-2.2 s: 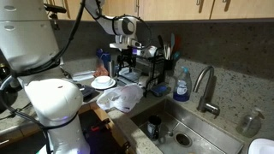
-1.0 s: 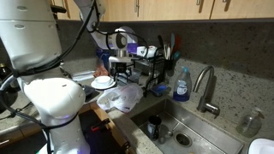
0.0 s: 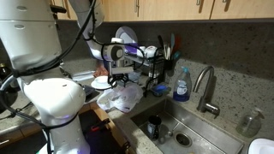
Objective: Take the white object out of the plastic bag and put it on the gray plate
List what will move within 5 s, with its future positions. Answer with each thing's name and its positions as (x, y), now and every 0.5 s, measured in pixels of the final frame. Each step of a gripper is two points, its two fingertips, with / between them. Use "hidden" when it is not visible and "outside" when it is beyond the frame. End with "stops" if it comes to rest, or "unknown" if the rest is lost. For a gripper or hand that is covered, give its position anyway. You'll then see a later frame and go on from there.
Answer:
gripper: (124, 87)/(113, 88) (120, 88)/(109, 89) (117, 94)/(107, 94) (116, 100)/(109, 100) (121, 98)/(114, 98) (123, 100)/(117, 100) (125, 100)/(118, 100) (121, 101)/(116, 101) (122, 101)/(118, 102) (121, 101)/(121, 101) (121, 101)/(120, 101)

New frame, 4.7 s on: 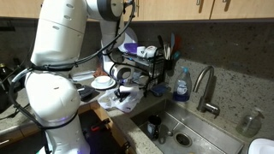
gripper: (121, 101)/(121, 101) (121, 102)/(117, 102) (119, 106)/(115, 106) (117, 106)/(117, 106) (120, 101)/(119, 101) (119, 102)/(119, 102) (118, 101)/(118, 101) (119, 96)/(119, 96) (119, 101)/(118, 101) (121, 102)/(120, 102) (123, 102)/(121, 103)

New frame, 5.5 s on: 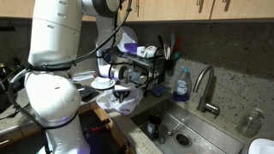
gripper: (123, 101)/(120, 102) (122, 100)/(120, 101) (122, 102)/(120, 102) (121, 103)/(119, 104) (120, 104)/(119, 104) (120, 100)/(120, 100) (120, 95)/(119, 95) (120, 97)/(120, 97) (118, 102)/(118, 102) (119, 104)/(115, 104) (118, 104)/(116, 104)

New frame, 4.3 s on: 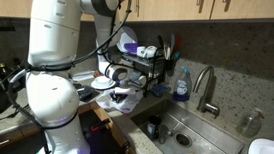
gripper: (118, 104)/(116, 104) (120, 104)/(115, 104) (117, 105)/(117, 105) (117, 103)/(117, 103) (117, 96)/(117, 96) (118, 102)/(117, 102) (115, 108)/(115, 108) (110, 111)/(109, 110) (112, 107)/(112, 107) (115, 105)/(115, 105) (118, 104)/(113, 104)

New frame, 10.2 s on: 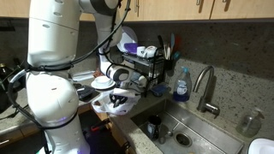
gripper: (118, 107)/(114, 107) (116, 108)/(116, 108) (117, 108)/(114, 107) (119, 107)/(109, 106) (116, 109)/(109, 109) (115, 109)/(110, 109) (113, 109)/(113, 109) (114, 108)/(113, 108) (116, 102)/(116, 102) stops

